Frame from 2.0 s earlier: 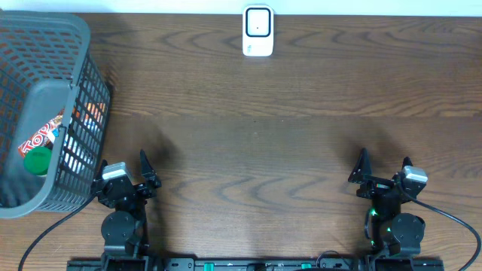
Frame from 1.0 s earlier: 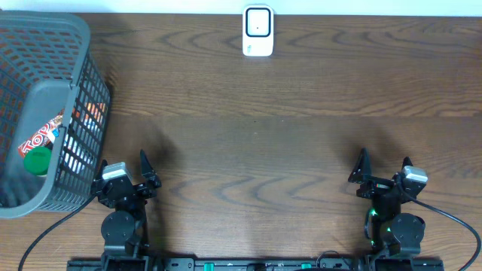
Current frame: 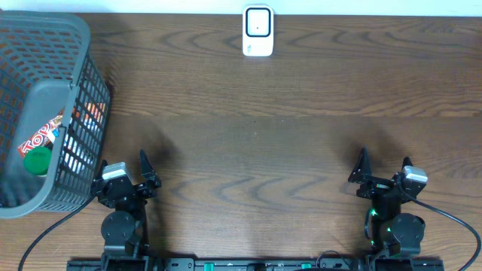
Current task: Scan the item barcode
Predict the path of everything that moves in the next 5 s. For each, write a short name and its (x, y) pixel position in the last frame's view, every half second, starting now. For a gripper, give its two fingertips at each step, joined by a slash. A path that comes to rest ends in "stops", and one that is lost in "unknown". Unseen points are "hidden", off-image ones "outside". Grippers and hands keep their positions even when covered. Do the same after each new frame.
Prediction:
robot's left gripper: (107, 161)/(141, 152) (124, 155)/(158, 152) (161, 146)/(192, 158) (175, 117)/(204, 129) (112, 78)/(155, 74) outside/(3, 85) (0, 160)/(18, 126) (22, 171)/(39, 141) (28, 173)/(43, 144) (39, 180)/(54, 152) (46, 181)/(59, 157)

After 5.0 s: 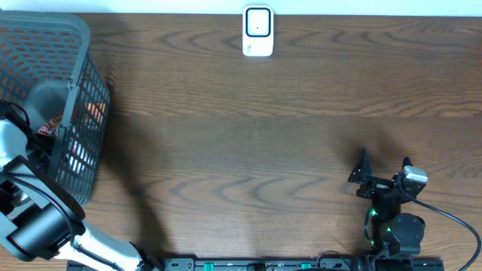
small jar with green lid: hidden hidden hidden (190, 78) (220, 110) (240, 123) (234, 129) (231, 129) (225, 129) stops
robot's left gripper: (46, 181)/(59, 157) (34, 169)/(46, 146) (12, 105)/(20, 78) (159, 83)/(175, 66) (216, 120)/(237, 110) (227, 125)/(248, 123) (222, 133)/(244, 133) (220, 138)/(240, 129) (207, 129)/(236, 121) (109, 33)/(131, 27) outside

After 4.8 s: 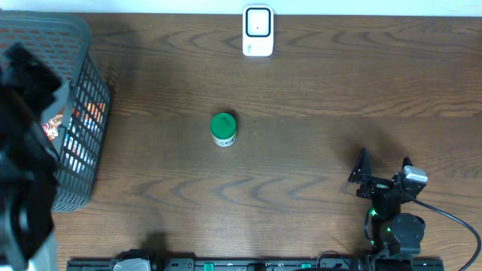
white Panadol box: (75, 152) (75, 152) (75, 152) (75, 152) (75, 152) (75, 152) (75, 152) (74, 151) (70, 147) (66, 143) (148, 80)
robot's left gripper: outside/(10, 51) outside/(15, 109) (64, 161)/(88, 137) (73, 154)/(88, 139) (60, 151)/(76, 135) outside/(9, 76) (36, 150)/(61, 121) (57, 164)/(80, 138) (66, 159)/(79, 144) (50, 146)/(61, 133) (48, 56)/(59, 40)

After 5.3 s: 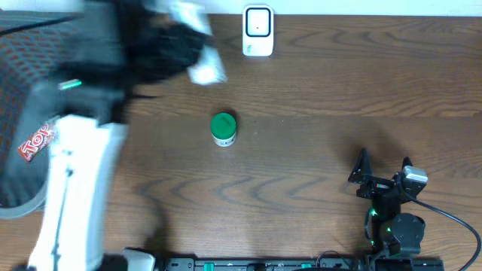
white Panadol box: (197, 43) (281, 113) (270, 125) stops
red TOP chocolate bar: (47, 135) (47, 135) (47, 135) (47, 135) (47, 135) (47, 135) (47, 135) (47, 135) (47, 135) (47, 124) (76, 81)
robot's left gripper: (203, 52)/(219, 45) (273, 113)/(289, 113) (257, 126)/(281, 127) (214, 20)/(265, 21) outside/(5, 66) (30, 140)/(37, 101) (38, 134)/(43, 99) (42, 145)/(47, 112) (46, 147)/(50, 118) (50, 135)/(50, 133) (12, 69)/(12, 66)

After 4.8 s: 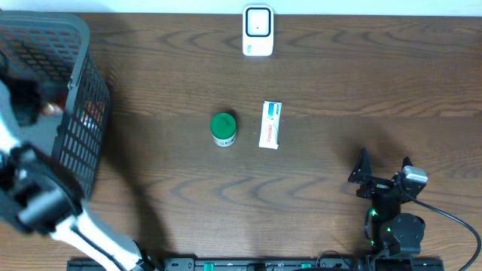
red TOP chocolate bar: (47, 108) (120, 41) (286, 111) (289, 119) (292, 127) (294, 132) stops
robot's left gripper: (32, 108)/(32, 106) (150, 42)/(152, 40) (279, 111)/(281, 111) (291, 128)/(293, 128) (292, 130)/(294, 131) (279, 128)/(306, 134) (234, 18)/(278, 26) outside/(2, 48) (49, 111)/(57, 77) (77, 122)/(86, 92) (85, 130)/(94, 103)

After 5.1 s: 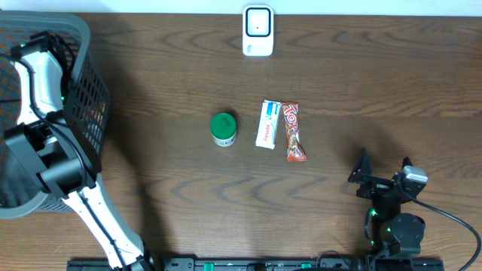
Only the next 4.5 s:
small orange packet: (93, 114) (87, 117) (80, 119) (75, 81) (72, 42) hidden (307, 117) (311, 128) (310, 129) (303, 127)
robot's left gripper: (86, 132)/(96, 104) (89, 134)/(99, 108) (89, 130)/(94, 116) (26, 103)/(23, 82) (185, 47)/(200, 30) (280, 97)/(298, 95) (300, 120)/(317, 123) (306, 130)/(322, 134) (305, 132)/(321, 133) (292, 130)/(309, 131)

